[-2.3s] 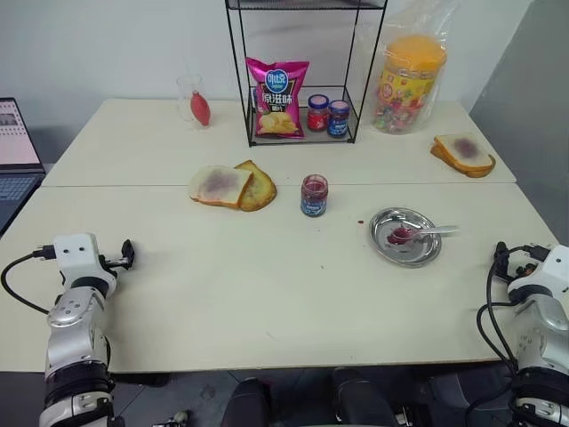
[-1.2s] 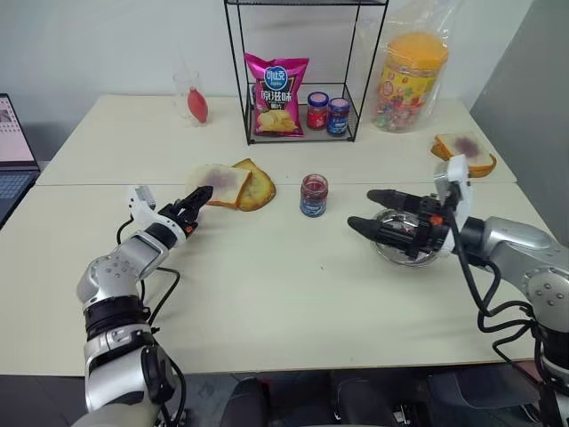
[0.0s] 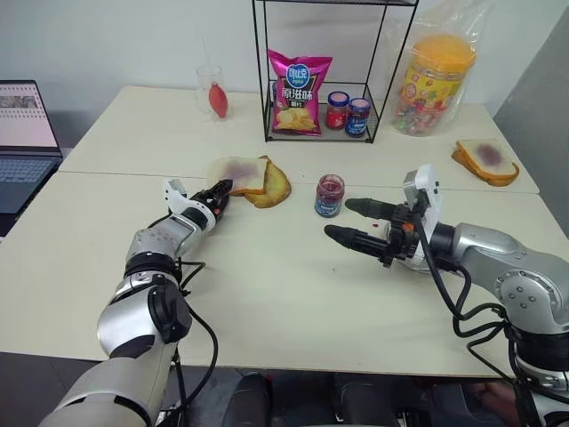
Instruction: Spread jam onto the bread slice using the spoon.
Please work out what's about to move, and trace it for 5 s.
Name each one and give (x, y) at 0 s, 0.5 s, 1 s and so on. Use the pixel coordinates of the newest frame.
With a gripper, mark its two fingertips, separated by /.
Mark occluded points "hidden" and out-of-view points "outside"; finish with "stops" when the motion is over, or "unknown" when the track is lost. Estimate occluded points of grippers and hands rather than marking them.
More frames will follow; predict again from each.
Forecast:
white bread slice: (237, 175) (235, 187) (231, 202) (229, 211) (230, 210) (230, 210) (234, 210) (244, 210) (255, 212) (296, 235) (319, 260)
left gripper: (232, 181)/(228, 188) (234, 203)/(230, 208) (235, 231)/(232, 235) (264, 292)/(261, 294) (230, 228)/(221, 229) (211, 198)/(196, 199) (220, 213)/(203, 214) (225, 215)/(216, 218) (232, 210)/(229, 213) (275, 218)/(272, 221) (299, 239)/(295, 237)
right gripper: (325, 229)/(345, 203) (324, 227)/(344, 201) (324, 225)/(343, 200) (324, 222)/(343, 198) (326, 221)/(347, 197) (327, 225)/(346, 201) (326, 238)/(344, 211) (329, 242)/(347, 215) (333, 238)/(351, 211) (355, 235)/(373, 210) (367, 246)/(387, 220)

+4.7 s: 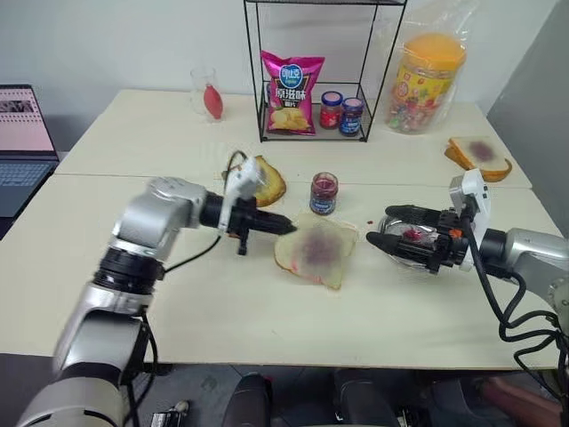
white bread slice: (317, 250) (320, 266) (320, 264) (321, 265) (315, 264) (311, 265) (309, 265) (309, 265) (308, 264) (316, 265) (316, 265)
clear plastic spoon: (434, 235) (435, 236) (435, 236) (434, 235) (428, 232) (423, 230) (419, 229) (413, 230) (395, 169) (337, 158) (332, 158)
left gripper: (296, 228)/(293, 230) (300, 246)/(296, 242) (300, 242)/(296, 225) (308, 240)/(302, 200) (346, 251)/(337, 208) (346, 251)/(335, 210) (345, 251)/(332, 210) (341, 247)/(328, 206) (292, 229)/(272, 194) (277, 221)/(250, 191) (278, 220)/(251, 191)
right gripper: (366, 236)/(385, 210) (368, 253)/(388, 226) (392, 251)/(410, 233) (470, 232)/(474, 246) (458, 217)/(461, 243) (448, 212)/(450, 233) (437, 211)/(438, 224) (432, 210)/(434, 220) (418, 137)/(420, 149) (350, 120)/(354, 132) (341, 124)/(345, 134)

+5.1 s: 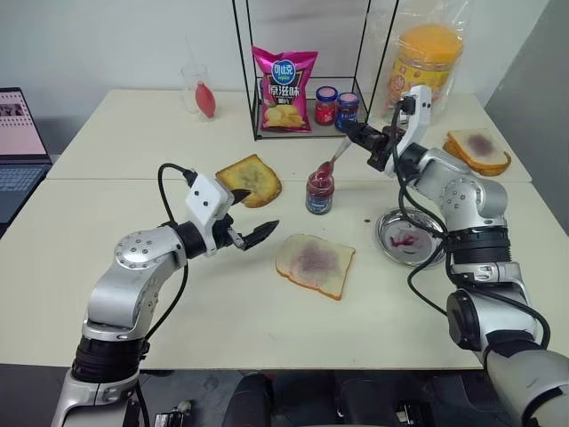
clear plastic spoon: (334, 157) (326, 176) (322, 183) (324, 179) (327, 171) (326, 170) (329, 168) (337, 153) (331, 177) (315, 231) (316, 237)
left gripper: (279, 221)/(252, 191) (281, 220)/(253, 190) (282, 221)/(253, 191) (281, 218)/(252, 188) (280, 217)/(252, 187) (280, 214)/(252, 185) (281, 214)/(254, 184) (285, 218)/(263, 182) (289, 245)/(269, 206) (291, 286)/(271, 247) (286, 292)/(263, 255)
right gripper: (343, 125)/(347, 134) (320, 153)/(325, 159) (313, 164)/(318, 169) (320, 155)/(325, 162) (332, 144)/(336, 153) (336, 141)/(340, 150) (342, 140)/(345, 149) (353, 122)/(356, 133) (341, 143)/(345, 153) (311, 196)/(317, 204) (309, 206)/(314, 213)

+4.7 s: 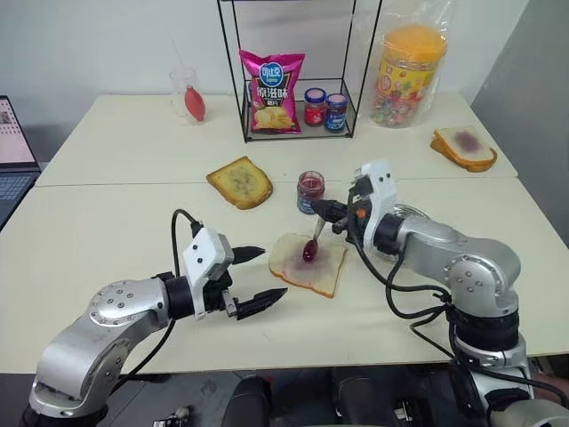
clear plastic spoon: (316, 236) (316, 237) (312, 236) (306, 236) (304, 238) (304, 243) (304, 249) (316, 244) (321, 239) (317, 237) (317, 234)
left gripper: (287, 288)/(266, 251) (285, 294)/(261, 258) (284, 297)/(258, 261) (285, 296)/(258, 260) (284, 292)/(257, 257) (280, 294)/(252, 260) (276, 296)/(247, 263) (278, 294)/(250, 261) (281, 293)/(253, 259) (283, 292)/(255, 258) (285, 291)/(257, 256)
right gripper: (311, 204)/(316, 212) (307, 207)/(312, 214) (302, 207)/(307, 213) (296, 204)/(301, 211) (295, 205)/(300, 211) (301, 210)/(306, 217) (306, 215)/(312, 222) (321, 211)/(326, 219) (324, 206)/(330, 215) (321, 204)/(326, 212) (322, 201)/(327, 210)

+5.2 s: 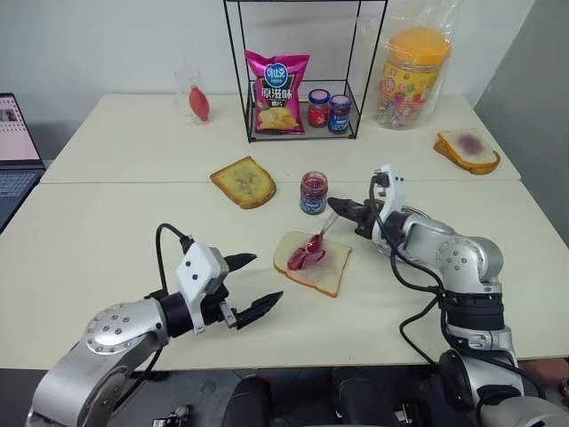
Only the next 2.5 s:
clear plastic spoon: (322, 232) (363, 212) (413, 227) (421, 233) (425, 234) (429, 234)
left gripper: (284, 291)/(257, 255) (292, 262)/(276, 220) (335, 261)/(327, 219) (342, 262)/(333, 221) (341, 260)/(332, 218) (327, 244)/(313, 203)
right gripper: (328, 200)/(333, 209) (377, 178)/(382, 189) (434, 199)/(437, 211) (443, 213)/(444, 227) (441, 210)/(446, 229) (455, 209)/(463, 230)

